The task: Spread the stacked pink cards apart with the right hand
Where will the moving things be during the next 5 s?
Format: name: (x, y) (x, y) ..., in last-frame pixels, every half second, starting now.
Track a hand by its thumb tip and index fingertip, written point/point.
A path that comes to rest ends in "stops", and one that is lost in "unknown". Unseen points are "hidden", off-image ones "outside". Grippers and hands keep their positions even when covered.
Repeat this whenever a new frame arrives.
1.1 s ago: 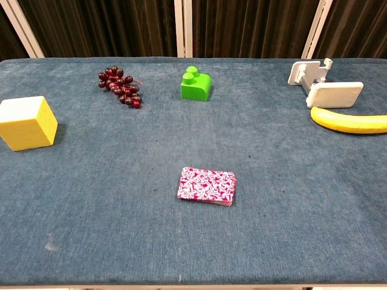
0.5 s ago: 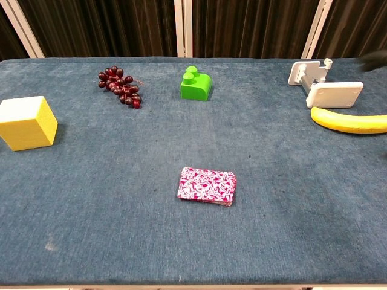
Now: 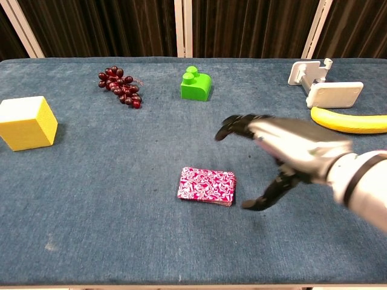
pink patterned cards: (207, 185) (207, 185) (207, 185) (207, 184) (209, 176) (224, 146) (248, 128) (252, 138) stops
right robot hand: (242, 205)/(217, 138) (218, 208)/(203, 156) (212, 206)/(202, 163) (210, 206)/(201, 167) (212, 195)/(205, 160) (229, 163)/(221, 131) (253, 141)/(243, 115) (259, 150)/(242, 120) (252, 175)/(230, 138) (219, 197)/(206, 163) (212, 198)/(201, 164)

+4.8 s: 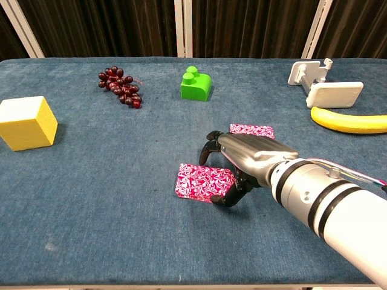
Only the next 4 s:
pink patterned cards: (205, 182) (205, 182) (205, 182) (206, 182) (208, 176) (210, 155) (205, 140) (195, 147) (195, 147)
right robot hand: (212, 198)/(201, 164) (212, 198)/(201, 164) (210, 200)/(200, 165) (210, 201)/(202, 167) (213, 193)/(204, 160) (216, 171)/(208, 139) (213, 151)/(204, 122) (217, 149)/(201, 112) outside

